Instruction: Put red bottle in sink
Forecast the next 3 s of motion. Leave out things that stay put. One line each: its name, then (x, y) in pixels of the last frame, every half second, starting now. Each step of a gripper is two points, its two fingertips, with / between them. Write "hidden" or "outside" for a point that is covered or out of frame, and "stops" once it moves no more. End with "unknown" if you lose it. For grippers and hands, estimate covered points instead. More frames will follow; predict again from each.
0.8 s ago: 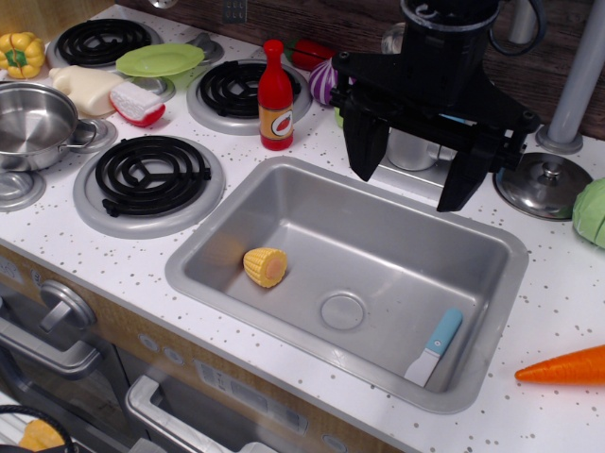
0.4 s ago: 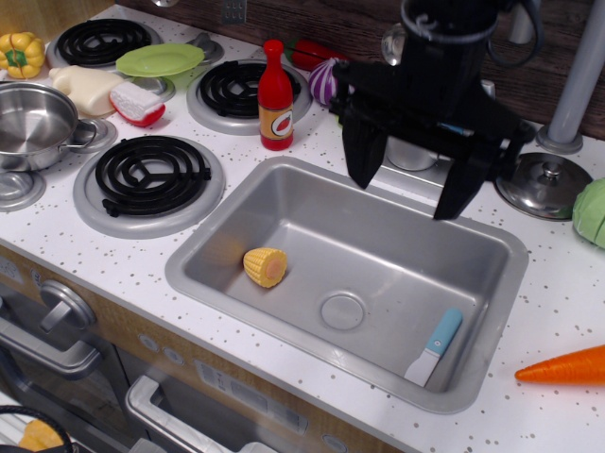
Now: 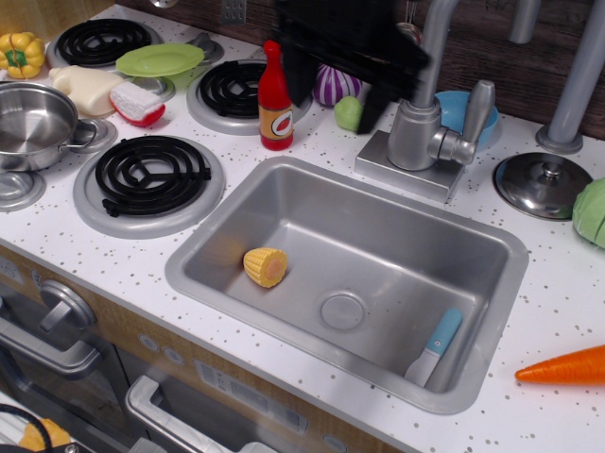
red bottle: (276, 102) (276, 102) (276, 102) (273, 103) (268, 106) (291, 150) (314, 194)
black robot gripper: (299, 104)/(364, 132) (275, 81)/(332, 107) (251, 59)/(300, 82) (247, 60)/(282, 76) (255, 76)/(274, 84) (277, 119)/(297, 127) (299, 162)/(321, 170)

